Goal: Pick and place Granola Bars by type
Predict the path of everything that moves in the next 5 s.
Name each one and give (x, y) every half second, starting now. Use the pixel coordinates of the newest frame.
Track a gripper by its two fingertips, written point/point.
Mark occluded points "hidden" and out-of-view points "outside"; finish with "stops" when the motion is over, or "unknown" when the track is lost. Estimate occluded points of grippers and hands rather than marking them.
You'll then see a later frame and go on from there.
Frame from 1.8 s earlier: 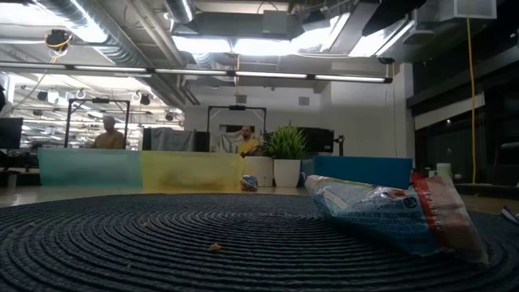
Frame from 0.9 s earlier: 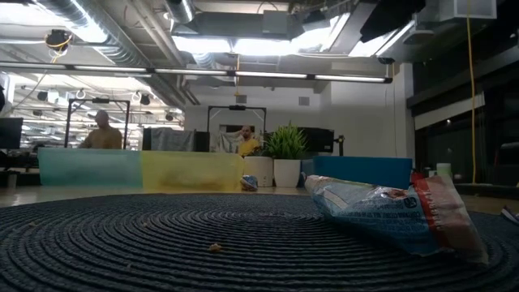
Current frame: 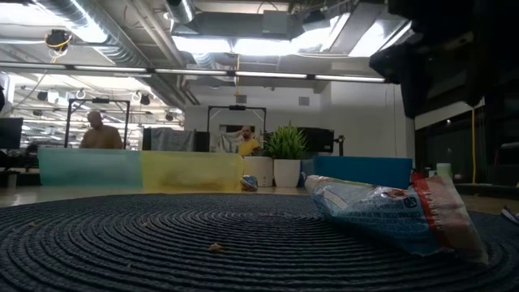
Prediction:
dark blue and white wrapped granola bar: (512, 216) (512, 216) (512, 216) (512, 216) (512, 216) (512, 216) (512, 216) (512, 216) (512, 216) (503, 188) (494, 155)
robot's left gripper: outside outside outside outside outside outside outside outside (210, 0)/outside stops
robot's right gripper: (467, 100)/(409, 114) (463, 109)/(410, 122) (463, 109)/(410, 122) (460, 107)/(407, 120) (466, 111)/(412, 123) outside/(463, 121) outside outside outside outside outside

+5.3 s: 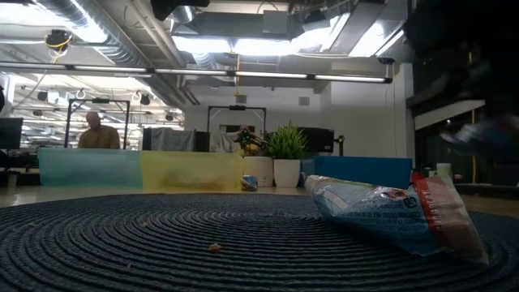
dark blue and white wrapped granola bar: (489, 138) (371, 54) (344, 74) (328, 98) (326, 113) (329, 123) (334, 137) (339, 149) (337, 152) (334, 152) hidden
robot's left gripper: (208, 3)/outside (208, 4)/outside (208, 4)/outside (206, 11)/outside (203, 23)/(207, 10) (201, 25)/(205, 13) stops
robot's right gripper: outside (388, 70)/(386, 75) (335, 71)/(336, 74) (335, 105)/(334, 106) (330, 118)/(330, 118) (325, 118)/(325, 118) (330, 128)/(331, 128) (344, 154)/(345, 154) (344, 156)/(344, 156) (339, 161)/(339, 161) (349, 169)/(350, 168)

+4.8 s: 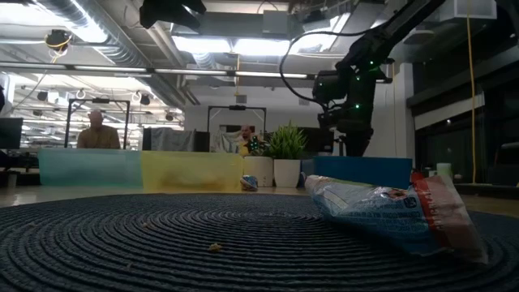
blue wrapped granola bar: (249, 183) (249, 183) (249, 183) (249, 183) (249, 183) (249, 183) (249, 183) (249, 183) (254, 182) (261, 180) (273, 119)
robot's right gripper: (349, 169)/(350, 168) (348, 168)/(350, 168) (322, 133)/(327, 134) (273, 100)/(276, 105) (256, 147)/(258, 149) (246, 172)/(251, 167) (240, 173)/(247, 170) (240, 175)/(249, 169) (243, 186)/(251, 178) (256, 181)/(259, 178) (271, 116)/(272, 116)

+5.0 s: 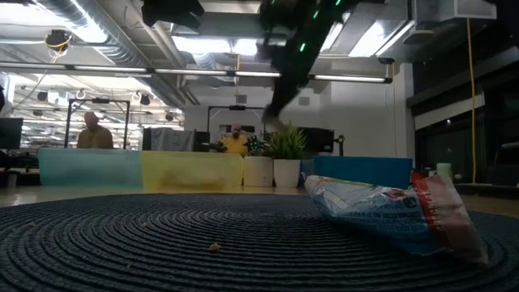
blue wrapped granola bar: (273, 119) (281, 36) hidden hidden (332, 80) hidden hidden hidden hidden hidden hidden
robot's left gripper: (200, 26)/(202, 15) (200, 26)/(202, 15) (200, 26)/(202, 15) (200, 26)/(202, 14) (200, 25)/(202, 11) (201, 23)/(203, 10) (200, 27)/(205, 15) (199, 28)/(205, 18) (198, 30)/(204, 21) (206, 19)/(203, 4) (245, 25)/(232, 8)
robot's right gripper: (271, 116)/(272, 116) (289, 16)/(287, 21) outside outside (326, 26)/(323, 32) (335, 131)/(337, 132) (348, 157)/(350, 157) (349, 165)/(351, 165) (336, 147)/(341, 145) (326, 50)/(329, 57) outside

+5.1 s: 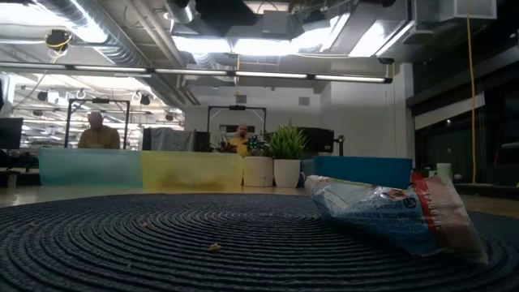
light blue and red wrapped granola bar: (401, 215) (401, 215) (401, 215) (401, 215) (404, 206) (407, 197) (405, 165) (383, 61) (312, 105) (230, 188) (230, 188)
robot's left gripper: (253, 20)/(238, 0) (312, 44)/(309, 26) (316, 123)/(305, 107) (315, 170)/(297, 173) (330, 176)/(314, 178) (319, 179)/(314, 179) (320, 148)/(320, 148) (338, 25)/(338, 25) (300, 13)/(300, 13) (268, 41)/(268, 41) (233, 122)/(223, 118)

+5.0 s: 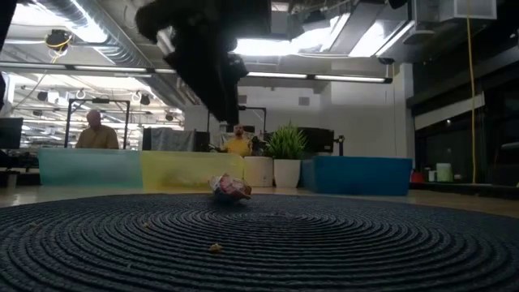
light blue and red wrapped granola bar: (230, 188) (230, 188) (227, 190) (242, 164) (269, 121) (300, 35) hidden hidden hidden (193, 25) (178, 57)
robot's left gripper: (233, 122)/(223, 118) (236, 156)/(209, 165) (245, 176)/(216, 188) (236, 190)/(217, 197) (261, 138)/(260, 139) (305, 32)/(305, 32) outside outside outside (188, 32)/(188, 32) (166, 84)/(166, 84)

